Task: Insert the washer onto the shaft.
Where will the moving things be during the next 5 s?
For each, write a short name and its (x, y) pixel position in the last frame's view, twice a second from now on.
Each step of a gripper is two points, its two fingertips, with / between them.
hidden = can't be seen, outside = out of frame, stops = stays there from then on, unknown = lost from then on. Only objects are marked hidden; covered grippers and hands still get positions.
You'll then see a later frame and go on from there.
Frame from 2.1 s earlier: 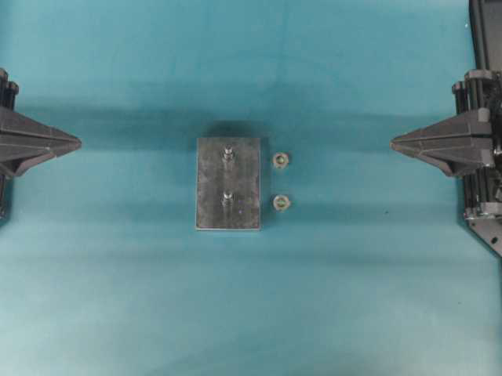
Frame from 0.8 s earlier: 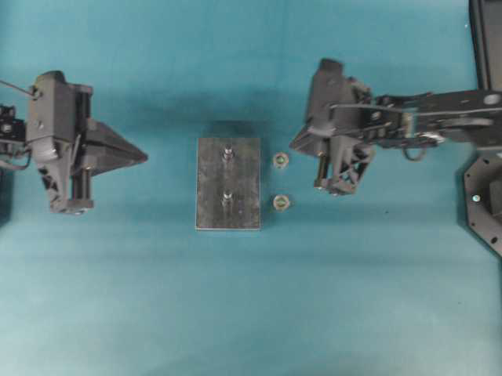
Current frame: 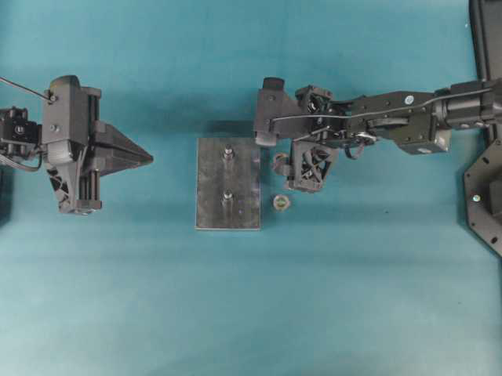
metal washer: (281, 160) (281, 160) (281, 160) (278, 153) (243, 141) (230, 144) (229, 148) (228, 150) (228, 155) stops
left gripper: (153, 157)/(153, 161) (154, 159)/(154, 162) (155, 160)/(155, 163) (158, 159)/(158, 162) (161, 158)/(161, 161) (162, 157)/(162, 161) (166, 157)/(166, 160) (166, 157)/(166, 160) (167, 156)/(167, 159) stops
right gripper: (278, 151)/(278, 168) (279, 151)/(279, 170) (280, 153)/(280, 167) (277, 147)/(277, 160) (242, 135)/(242, 149) (230, 138)/(230, 151) (229, 142)/(229, 155) (228, 143)/(228, 158) (232, 142)/(232, 169) (257, 152)/(258, 184) (283, 184)/(285, 214)

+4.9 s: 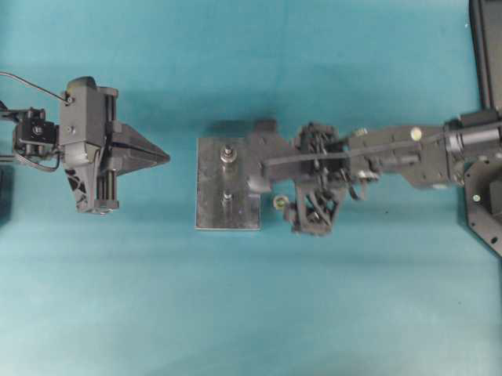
metal washer: (282, 202) (282, 202) (282, 202) (282, 201) (258, 195) (233, 195) (228, 194) (227, 193) (227, 196) stops
left gripper: (169, 157)/(169, 161) (172, 158)/(172, 161) (175, 159)/(175, 162) (176, 159)/(176, 162) (177, 160)/(177, 163) (177, 160)/(177, 164) (177, 161)/(177, 164) (177, 161)/(177, 164) stops
right gripper: (283, 184)/(285, 214) (281, 187)/(284, 216) (280, 189)/(282, 216) (281, 193)/(282, 209) (257, 189)/(259, 202) (232, 188)/(234, 202) (227, 188)/(229, 201) (227, 187)/(228, 201) (226, 184)/(228, 212) (225, 181)/(228, 224) (226, 170)/(228, 216)

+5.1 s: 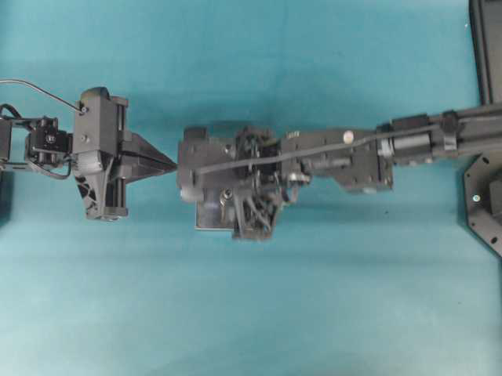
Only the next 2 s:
left gripper: (178, 165)/(178, 168) (177, 167)/(177, 170) (176, 172)/(176, 175) (170, 173)/(170, 176) (167, 173)/(167, 176)
right gripper: (226, 168)/(228, 214) (239, 160)/(240, 204) (266, 156)/(264, 195) (293, 152)/(292, 190) (310, 149)/(309, 187)

